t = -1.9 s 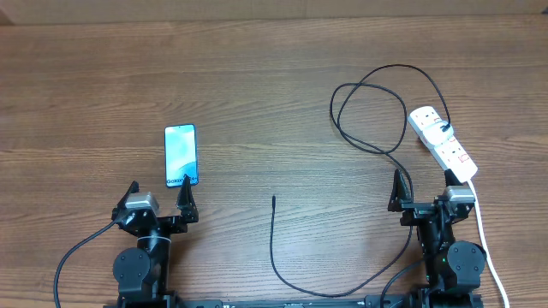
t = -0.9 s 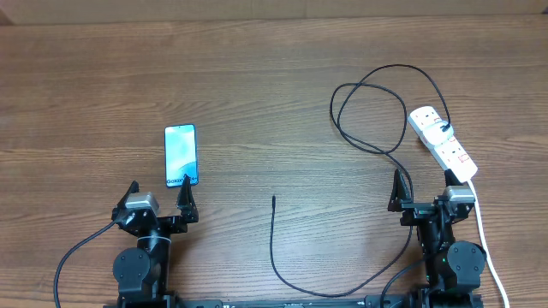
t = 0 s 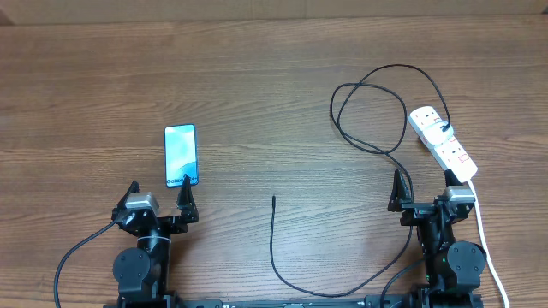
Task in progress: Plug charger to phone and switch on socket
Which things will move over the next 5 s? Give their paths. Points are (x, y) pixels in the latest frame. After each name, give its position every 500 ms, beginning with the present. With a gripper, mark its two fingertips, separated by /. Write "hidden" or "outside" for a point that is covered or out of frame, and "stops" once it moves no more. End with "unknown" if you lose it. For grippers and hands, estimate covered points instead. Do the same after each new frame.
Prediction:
robot's left gripper: (138, 183)/(183, 178) (138, 183)/(183, 178) (171, 186)/(213, 195) (162, 179)/(207, 189) (143, 170)/(191, 166) (125, 160)/(175, 149) (140, 167)/(185, 155) (139, 173)/(184, 161) (153, 156)/(195, 149) (157, 152)/(198, 146) (162, 154)/(201, 151)

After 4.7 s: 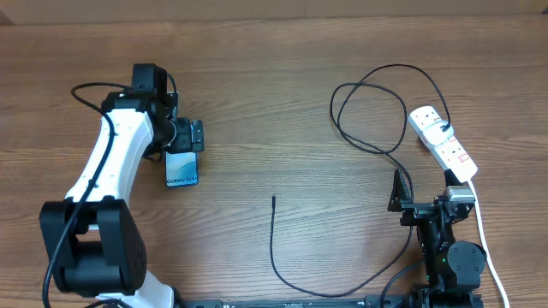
blue-screen smartphone: (181, 156) (181, 156) (181, 156) (186, 155) (186, 155) (195, 151) (206, 150) (221, 146) (238, 138) (243, 134) (240, 126)
robot's left gripper: (159, 149)/(199, 145) (162, 160)/(200, 156) (164, 163)/(201, 160) (173, 161)/(198, 159) (174, 161)/(197, 159) (185, 157)/(207, 153) (195, 158)/(216, 152) (213, 154)/(231, 145) (233, 145)/(246, 133) (238, 144)/(249, 131) (233, 131)/(246, 120)

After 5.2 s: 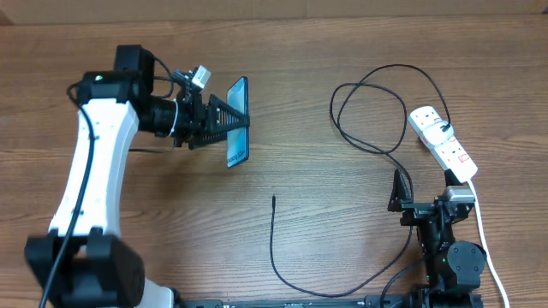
blue-screen smartphone: (238, 122) (231, 147) (230, 145) (237, 145) (243, 143) (249, 140) stops
robot's left gripper: (230, 133)/(244, 123) (222, 156)/(238, 154) (221, 152)/(238, 152) (230, 155)/(244, 149) (241, 154)/(250, 141) (248, 152)/(252, 136) stops
robot's right gripper: (398, 171)/(445, 171) (398, 171)/(445, 171) (398, 171)/(445, 171) (398, 171)/(445, 171) (398, 171)/(445, 171) (398, 171)/(445, 171) (398, 171)/(445, 171) (398, 171)/(445, 171) (399, 171)/(446, 170) (347, 214)/(365, 193) (347, 215)/(361, 196)

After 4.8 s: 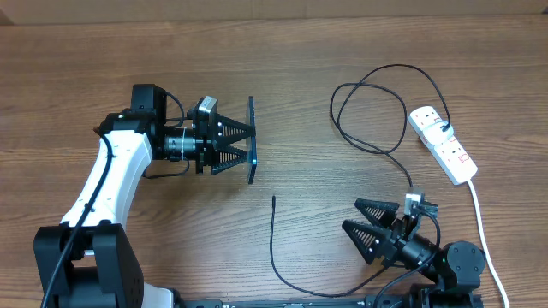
robot's right gripper: (344, 222)/(356, 201) (357, 205)/(377, 201) (380, 204)/(413, 209) (374, 193)/(406, 192) (369, 180)/(401, 171) (330, 176)/(362, 166) (325, 185)/(370, 167) (280, 165)/(327, 156) (265, 182)/(316, 181) (255, 171)/(305, 175) (239, 174)/(286, 171)

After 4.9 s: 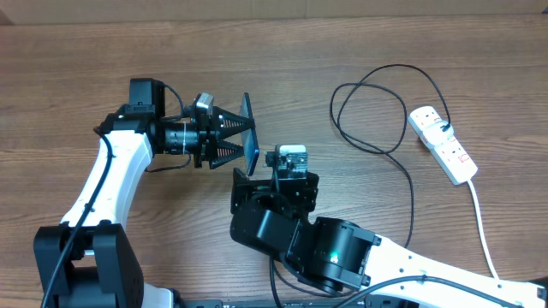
blue-screen smartphone: (249, 134) (249, 134) (249, 134) (249, 134) (250, 134) (248, 133) (243, 133) (255, 132) (290, 131) (302, 131) (280, 130)
robot's left gripper: (246, 147)/(251, 128) (246, 147)/(251, 128) (246, 147)/(251, 128) (246, 147)/(251, 128) (246, 147)/(251, 128) (245, 146)/(249, 127) (244, 145)/(248, 125) (244, 146)/(250, 116) (241, 143)/(251, 119) (195, 170)/(227, 164) (147, 234)/(195, 234)
robot's right gripper: (240, 173)/(290, 171) (232, 172)/(271, 166) (237, 158)/(266, 155) (235, 159)/(259, 156) (237, 158)/(253, 156) (246, 155)/(251, 155) (251, 153)/(251, 153) (251, 154)/(251, 154) (297, 143)/(297, 143) (309, 152)/(309, 152) (271, 141)/(271, 141)

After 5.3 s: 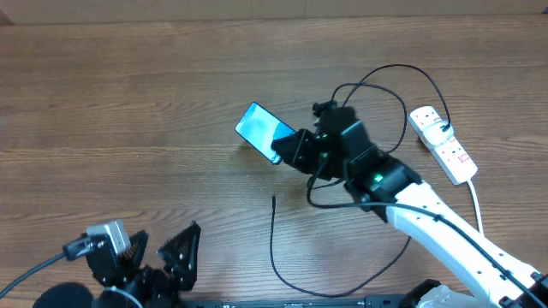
blue-screen smartphone: (267, 133) (269, 136) (271, 138) (254, 144) (242, 149) (242, 147) (241, 148) (234, 154) (226, 157) (226, 151) (235, 144)
robot's left gripper: (149, 231)/(194, 226) (170, 205)/(203, 194) (206, 175)/(213, 158) (229, 162)/(230, 145) (240, 150)/(241, 141) (241, 148)/(241, 143) (241, 147)/(241, 147) (241, 148)/(241, 148) (216, 157)/(216, 157) (225, 153)/(225, 153) (230, 127)/(230, 127)
robot's right gripper: (277, 145)/(277, 145) (289, 145)/(289, 145) (289, 154)/(289, 154) (266, 164)/(266, 164) (260, 164)/(260, 164) (259, 164)/(259, 164) (257, 164)/(258, 166) (257, 166)/(260, 174) (265, 177)/(281, 182) (285, 179)/(309, 183) (276, 196)/(299, 197)

